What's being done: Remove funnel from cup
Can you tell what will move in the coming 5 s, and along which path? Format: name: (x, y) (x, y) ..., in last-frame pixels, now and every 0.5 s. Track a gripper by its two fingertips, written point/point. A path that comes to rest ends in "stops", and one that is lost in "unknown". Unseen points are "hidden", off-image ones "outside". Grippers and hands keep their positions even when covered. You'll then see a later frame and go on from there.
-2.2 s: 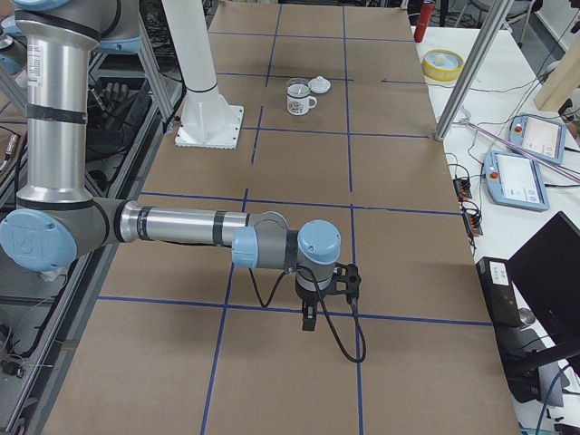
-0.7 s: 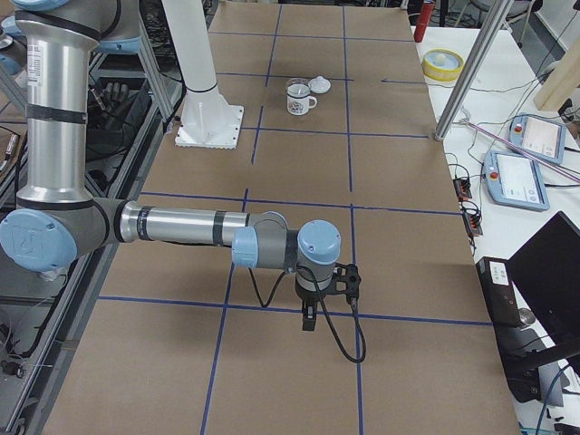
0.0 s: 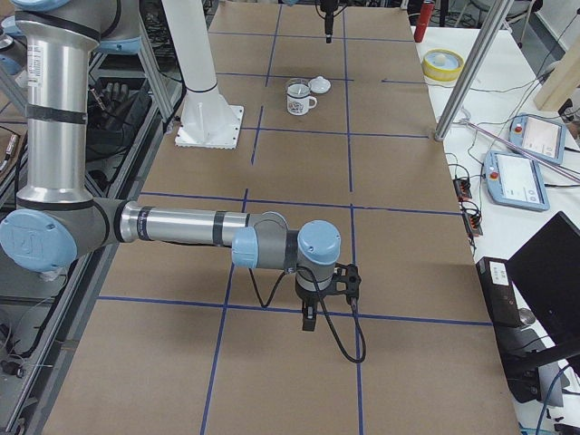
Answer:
clear glass funnel: (297, 87) (297, 87) (297, 87) (297, 87) (297, 87) (297, 84) (299, 78) (310, 62) (326, 57) (348, 62) (363, 75)
robot's left gripper: (327, 42)/(326, 49) (310, 66)/(309, 75) (303, 79)/(301, 90) (298, 88)/(296, 99) (297, 94)/(295, 103) (296, 98)/(296, 100) (295, 87)/(295, 87) (306, 66)/(306, 66) (332, 61)/(333, 61) (359, 64)/(360, 64) (373, 73)/(374, 73)

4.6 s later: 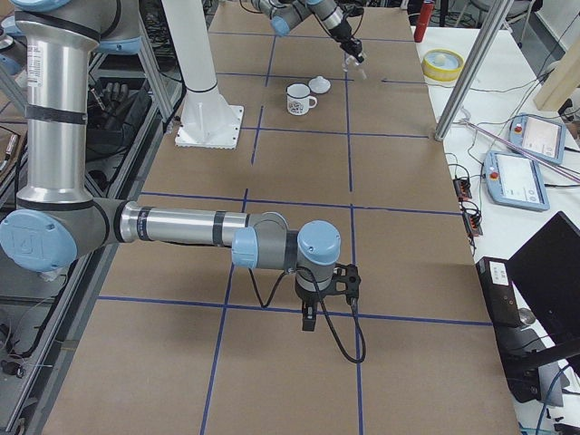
clear glass funnel: (353, 63) (366, 78) (367, 83) (366, 88) (365, 92) stops
robot's left gripper: (364, 66)/(364, 66) (374, 75)/(375, 74) (371, 82)/(372, 82) (369, 85)/(370, 84) (364, 87)/(371, 83) (360, 86)/(371, 80) (349, 75)/(357, 73) (337, 67)/(342, 70) (331, 63)/(332, 71) (328, 68)/(328, 77) (325, 73)/(324, 82)

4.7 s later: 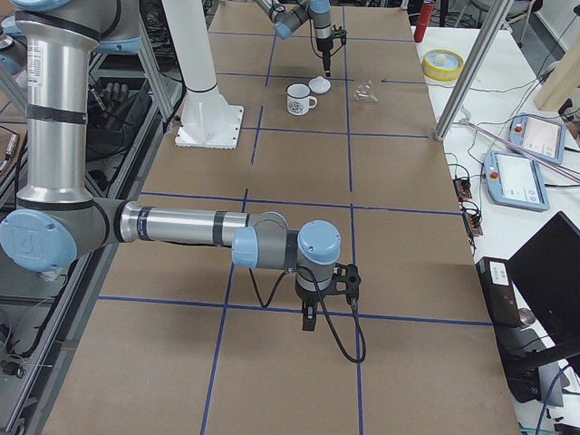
white lid with knob: (319, 85) (319, 85) (319, 85) (319, 82) (318, 79) (316, 71) (312, 62) (309, 71) (305, 80) (302, 86) (301, 86)
robot's left gripper: (327, 70)/(327, 80) (322, 76)/(321, 85) (321, 80)/(320, 87) (320, 82)/(320, 86) (321, 79)/(320, 83) (318, 63)/(317, 67) (313, 57)/(313, 61) (305, 73)/(306, 78) (305, 81)/(306, 85) stops

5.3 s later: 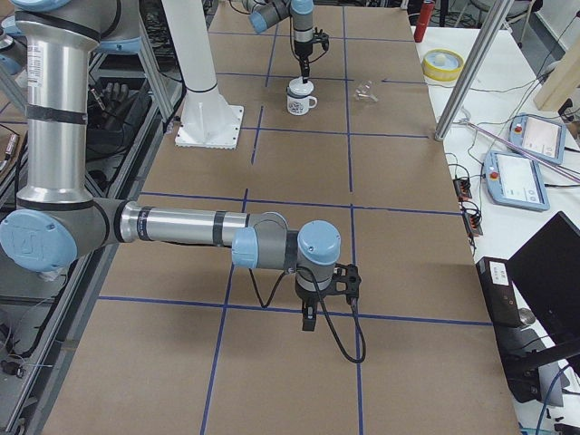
robot's left gripper: (303, 82)/(304, 86) (301, 83)/(302, 87) (299, 84)/(300, 88) (299, 84)/(300, 88) (299, 84)/(300, 88) (299, 84)/(300, 88) (299, 82)/(301, 89) (299, 77)/(301, 88) (311, 65)/(312, 75) (342, 37)/(340, 48) (362, 14)/(357, 25)

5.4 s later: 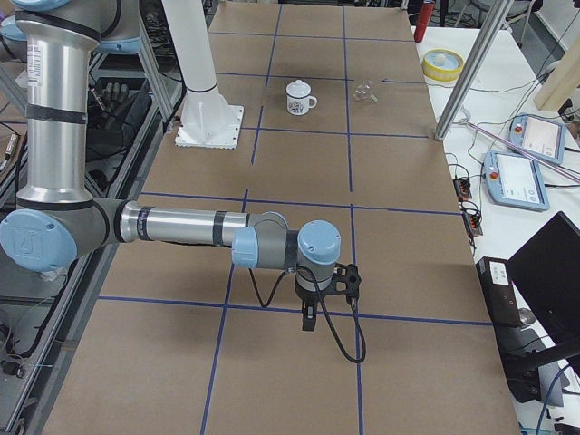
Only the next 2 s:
robot's left gripper: (355, 1)/(352, 9) outside/(330, 7) outside/(324, 4) stops

